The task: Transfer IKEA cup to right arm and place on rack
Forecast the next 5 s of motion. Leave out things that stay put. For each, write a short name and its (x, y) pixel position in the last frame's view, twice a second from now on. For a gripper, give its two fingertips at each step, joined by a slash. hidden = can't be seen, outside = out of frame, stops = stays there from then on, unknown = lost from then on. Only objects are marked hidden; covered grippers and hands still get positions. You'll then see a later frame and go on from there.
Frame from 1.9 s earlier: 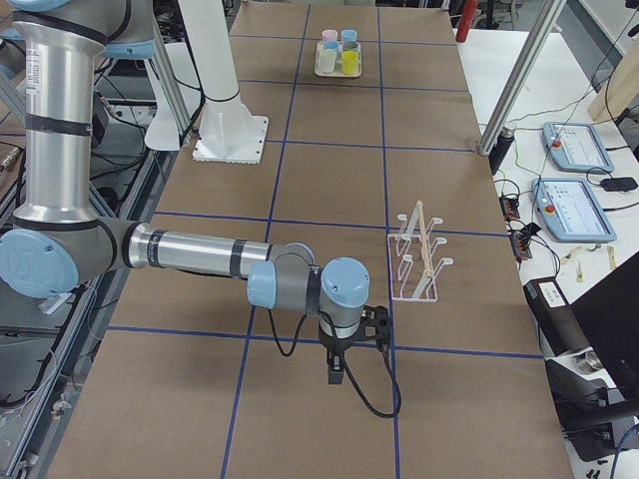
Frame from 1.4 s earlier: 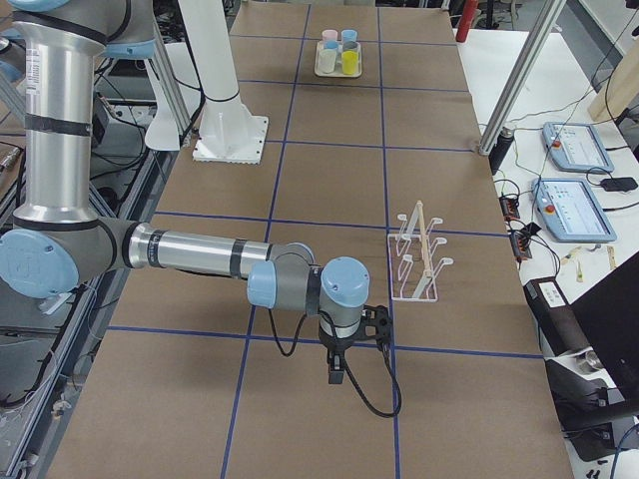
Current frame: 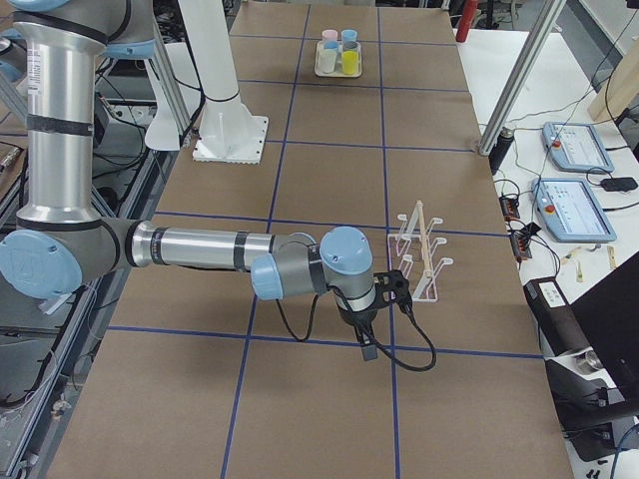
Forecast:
light blue cup: (349, 39) (349, 39) (349, 39) (349, 39) (349, 39) (349, 39) (349, 39) (349, 39) (348, 40) (349, 38) (362, 19)
robot's left gripper: outside outside outside outside outside/(366, 0) (361, 11)/(354, 19) (357, 22)/(349, 31) (355, 28)/(348, 35) (352, 34)/(350, 37) (352, 36)/(352, 36) (367, 17)/(367, 18)
robot's right gripper: (359, 319)/(368, 354) (365, 314)/(376, 349) (367, 304)/(378, 338) (367, 275)/(382, 307) (360, 239)/(372, 269) (354, 216)/(364, 244) (349, 202)/(359, 229) (347, 200)/(358, 226) (347, 200)/(357, 226) (346, 199)/(357, 225) (356, 175)/(370, 199)

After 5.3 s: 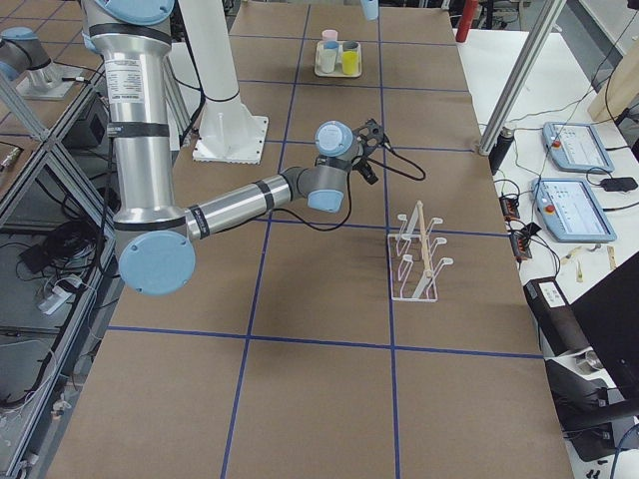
light blue cup: (369, 8) (372, 13) (374, 19) (371, 42) (364, 55) (355, 62) (348, 69) (347, 71) stops
robot's left gripper: (373, 2)/(373, 3) outside (375, 19)/(375, 19) (370, 45)/(370, 45) (361, 59)/(361, 59) (353, 65)/(353, 65) (348, 71)/(348, 70) (345, 75)/(345, 74) (345, 76)/(345, 76) (345, 76)/(345, 76) (343, 76)/(345, 70)
robot's right gripper: (356, 155)/(372, 177) (364, 118)/(382, 136) (353, 109)/(373, 119) (341, 93)/(362, 99) (333, 85)/(355, 90) stops

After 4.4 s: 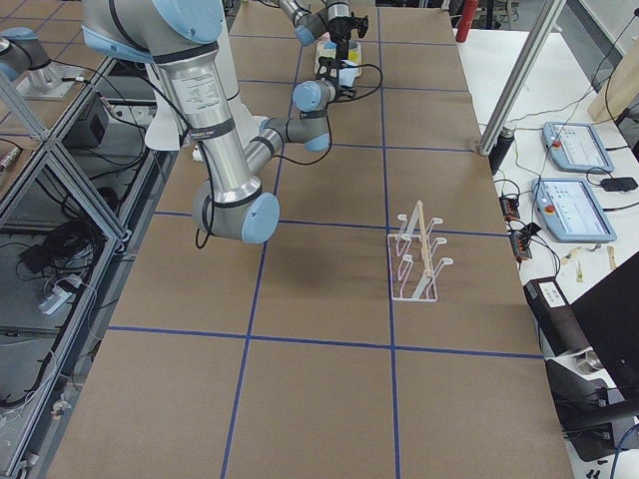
light blue cup: (345, 75) (347, 75) (348, 76) (367, 90) (405, 120) (442, 150) (457, 188) (455, 205) (451, 220) (448, 228) (447, 233)
robot's left gripper: (345, 76)/(345, 76) (343, 76)/(345, 71) (351, 71)/(353, 62) (363, 54)/(362, 49) stops
robot's right gripper: (337, 84)/(352, 88) (337, 85)/(352, 89) (337, 85)/(352, 89) (351, 99)/(366, 105) (391, 130)/(406, 135) (431, 155)/(452, 152) (455, 196)/(475, 183) (466, 223)/(484, 209) (454, 229)/(473, 216) (448, 237)/(466, 224) (446, 241)/(464, 228)

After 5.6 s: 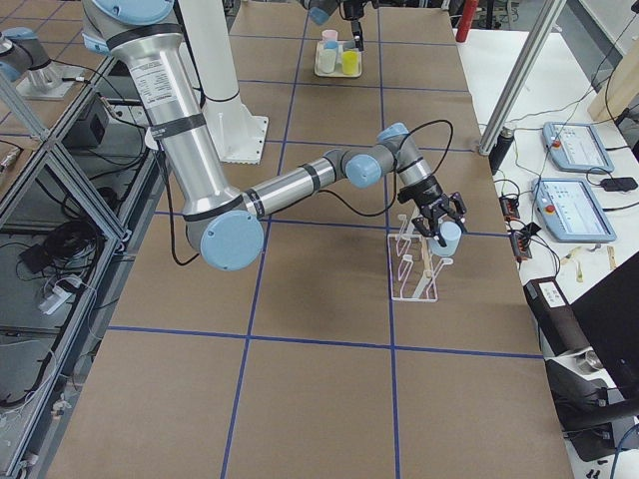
robot's left gripper: (362, 51)/(359, 48) (362, 51)/(359, 48) (362, 51)/(359, 48) (363, 50)/(360, 47) (373, 38)/(368, 39) (376, 25)/(368, 32) (372, 21)/(364, 30) (374, 22)/(367, 33) (369, 33)/(363, 42) (360, 41)/(353, 49) (357, 40)/(351, 47)
robot's right gripper: (445, 246)/(463, 234) (441, 247)/(464, 231) (439, 243)/(464, 226) (432, 213)/(459, 195) (407, 182)/(436, 174) (382, 139)/(405, 144) (364, 119)/(383, 128) (359, 114)/(377, 123) stops

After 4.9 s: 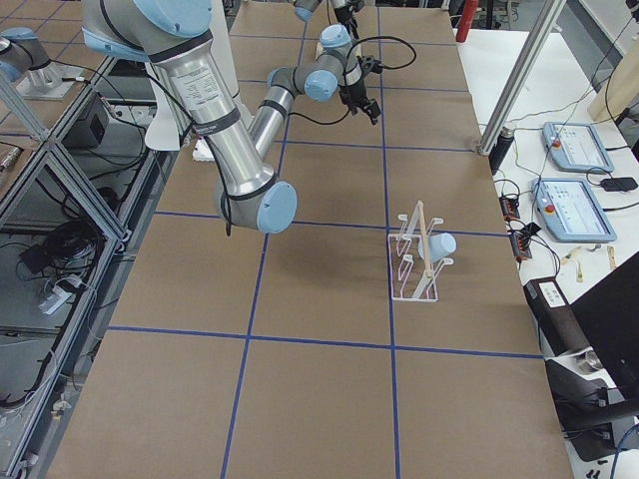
grey cup: (350, 51) (350, 51) (350, 51) (350, 51) (350, 51) (350, 51) (350, 51) (350, 51) (351, 49) (364, 32) (372, 21)
robot's left gripper: (358, 40)/(351, 48) (355, 40)/(348, 48) (359, 35)/(352, 42) (363, 31)/(356, 39) (362, 31)/(356, 39) (360, 36)/(355, 41) (358, 39)/(354, 44) (356, 42)/(354, 43) (357, 42)/(356, 42) (370, 22)/(370, 22) (376, 6)/(376, 6)

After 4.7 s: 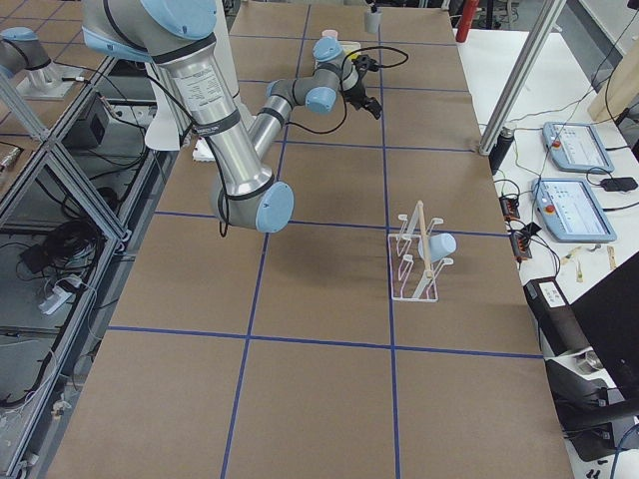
grey cup: (371, 22) (373, 21) (370, 25) (361, 40) (353, 53) (351, 57) (350, 59) (350, 60) (350, 61) stops
robot's left gripper: (375, 12)/(375, 12) (373, 10)/(373, 10) (368, 33)/(368, 33) (354, 50)/(355, 50) (351, 54)/(351, 54) (349, 59)/(349, 59) (348, 64)/(348, 64) stops
robot's right gripper: (360, 110)/(378, 118) (359, 103)/(376, 110) (352, 95)/(370, 102) (343, 83)/(362, 89) (340, 86)/(360, 91) (339, 85)/(359, 89) (338, 83)/(359, 87) (337, 83)/(357, 87) stops

